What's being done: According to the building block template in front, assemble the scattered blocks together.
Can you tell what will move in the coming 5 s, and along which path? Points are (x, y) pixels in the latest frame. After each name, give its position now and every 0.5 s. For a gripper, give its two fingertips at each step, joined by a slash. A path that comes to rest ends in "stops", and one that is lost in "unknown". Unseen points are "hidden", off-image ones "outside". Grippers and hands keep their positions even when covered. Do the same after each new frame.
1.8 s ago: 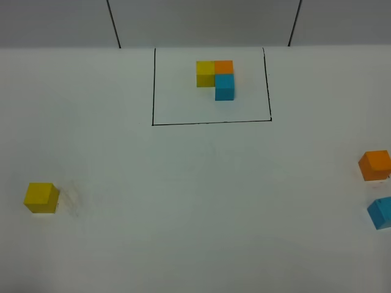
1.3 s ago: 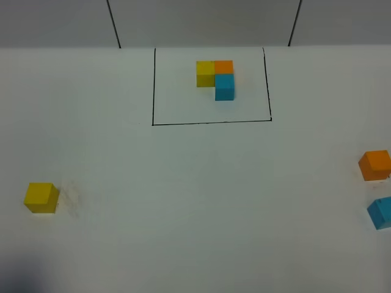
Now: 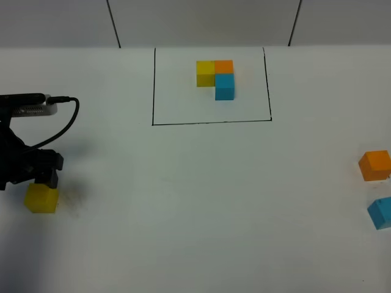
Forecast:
yellow cube: (42, 198) (42, 198) (41, 192) (119, 147) (182, 141) hidden (197, 159) (200, 155) stops
left gripper: (1, 188)/(53, 186) (14, 200)/(63, 198) (21, 188)/(55, 192) (110, 173)/(123, 158) (172, 166)/(186, 152) (185, 179)/(197, 167) (189, 181)/(200, 169) (193, 176)/(206, 165) (184, 147)/(202, 140) (50, 48)/(80, 42) outside

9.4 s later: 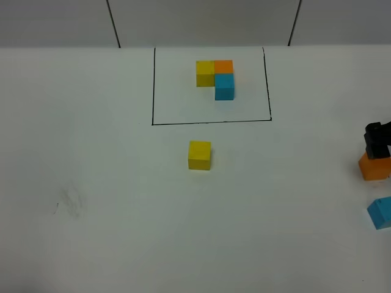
orange cube: (375, 165) (375, 165) (375, 162) (365, 146) (287, 145) (251, 148) (233, 148) (227, 151) (222, 154) stops
right gripper: (378, 157)/(390, 150) (365, 166)/(390, 158) (359, 171)/(390, 162) (360, 155)/(377, 144) (286, 167)/(281, 147) (253, 170)/(244, 152) (236, 169)/(227, 154) (229, 171)/(221, 156) (224, 174)/(217, 159) (235, 165)/(247, 139) (246, 156)/(277, 120)

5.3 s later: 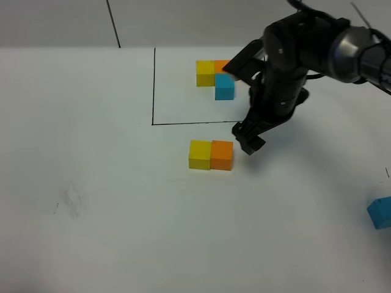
blue cube: (383, 213) (383, 213) (383, 213) (383, 213) (383, 213) (383, 212) (370, 189) (318, 176) (258, 181) (228, 181) (220, 181)
right gripper: (252, 151)/(293, 109) (332, 158)/(367, 139) (371, 189)/(390, 180) (370, 209)/(390, 201) (366, 216)/(390, 208) (367, 220)/(390, 213) (361, 198)/(384, 193) (306, 181)/(335, 180) (244, 186)/(273, 187) (213, 189)/(242, 189) (207, 187)/(235, 187)

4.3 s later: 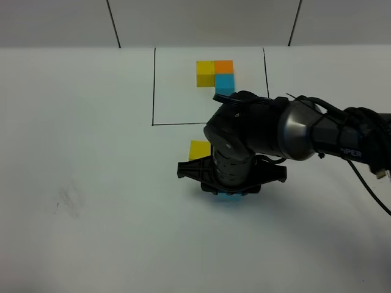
blue cube: (230, 181) (223, 181) (220, 180) (220, 177) (218, 173) (221, 171) stops
right gripper: (215, 189)/(245, 190) (209, 187)/(237, 188) (206, 185)/(234, 185) (206, 182)/(233, 182) (205, 179)/(232, 178) (207, 177)/(234, 176) (201, 176)/(240, 173) (183, 176)/(254, 167) outside outside outside

